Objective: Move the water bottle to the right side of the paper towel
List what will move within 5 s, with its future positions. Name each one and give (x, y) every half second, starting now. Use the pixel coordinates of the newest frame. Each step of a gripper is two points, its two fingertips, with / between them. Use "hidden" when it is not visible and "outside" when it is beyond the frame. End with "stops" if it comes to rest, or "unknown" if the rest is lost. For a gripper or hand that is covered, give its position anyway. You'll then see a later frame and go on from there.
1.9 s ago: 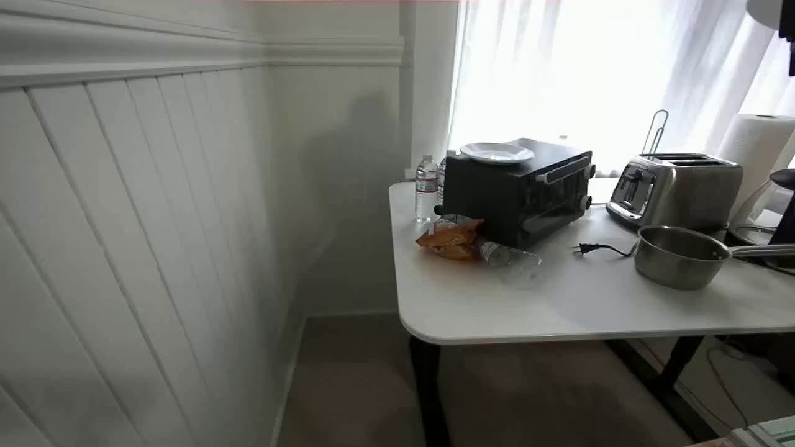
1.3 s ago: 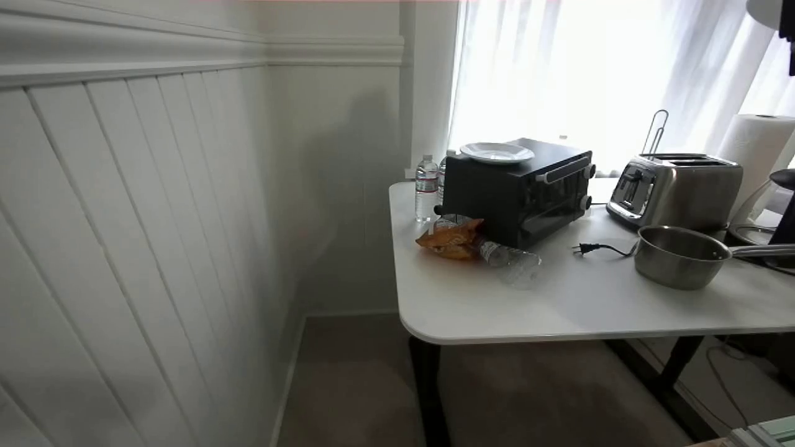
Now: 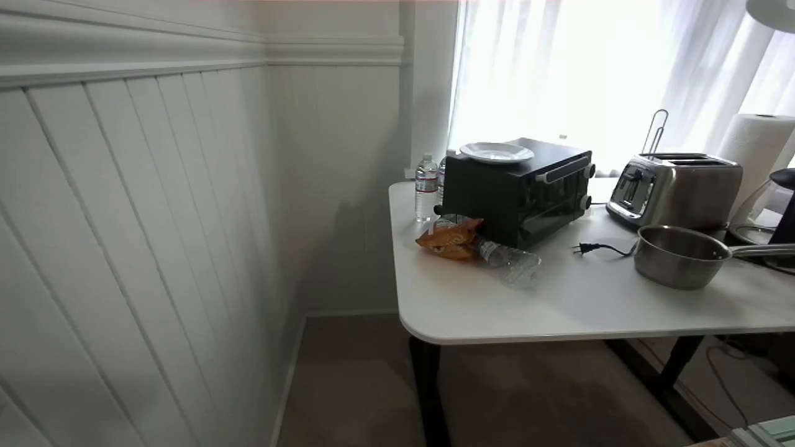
gripper: outside outside (771, 42)/(723, 47) (722, 50)/(678, 53) (722, 47)/(678, 51) (722, 48)/(678, 51) (694, 62)/(655, 65) (649, 80)/(616, 83) (618, 92)/(587, 94) (601, 105)/(573, 106) (597, 109)/(569, 110)

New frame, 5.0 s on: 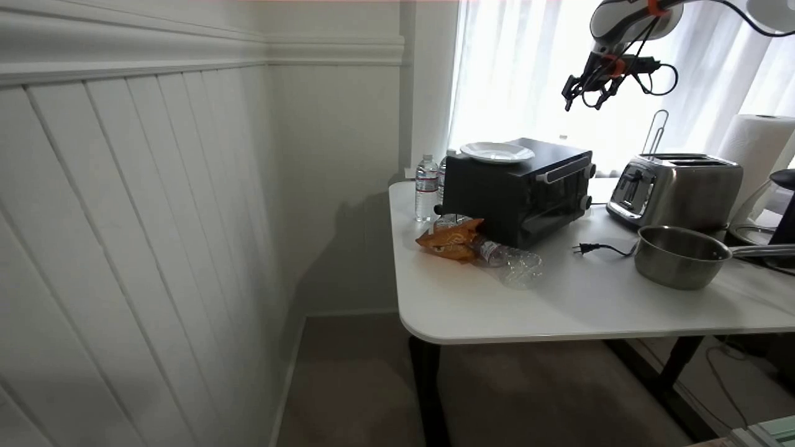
clear water bottle: (556, 165) (556, 165) (556, 165) (556, 165) (561, 161) (567, 155) (573, 149) (594, 133) (622, 123) (678, 95) hidden
gripper: (597, 109)/(569, 110) (594, 118)/(566, 120) (584, 131)/(558, 132) (577, 137)/(556, 138) (568, 138)/(559, 138) (568, 137)/(559, 137) (587, 121)/(578, 121) (612, 104)/(602, 103) (642, 91)/(631, 90) (697, 60)/(683, 58) outside/(794, 17)

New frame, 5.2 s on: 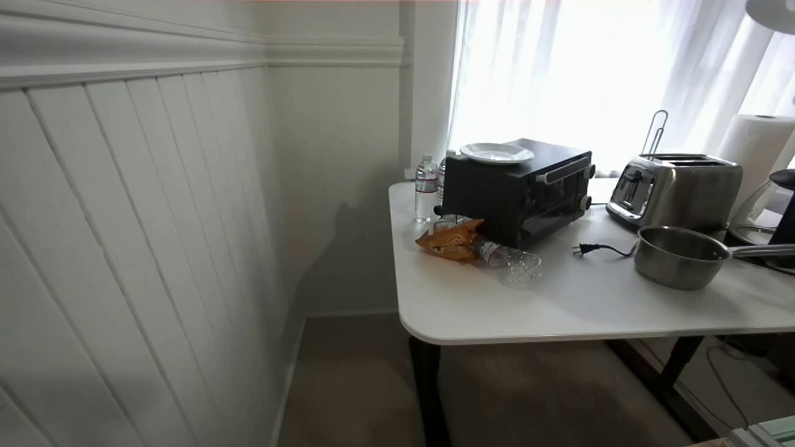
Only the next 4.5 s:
gripper: outside outside outside outside outside outside outside outside outside/(793, 75) outside

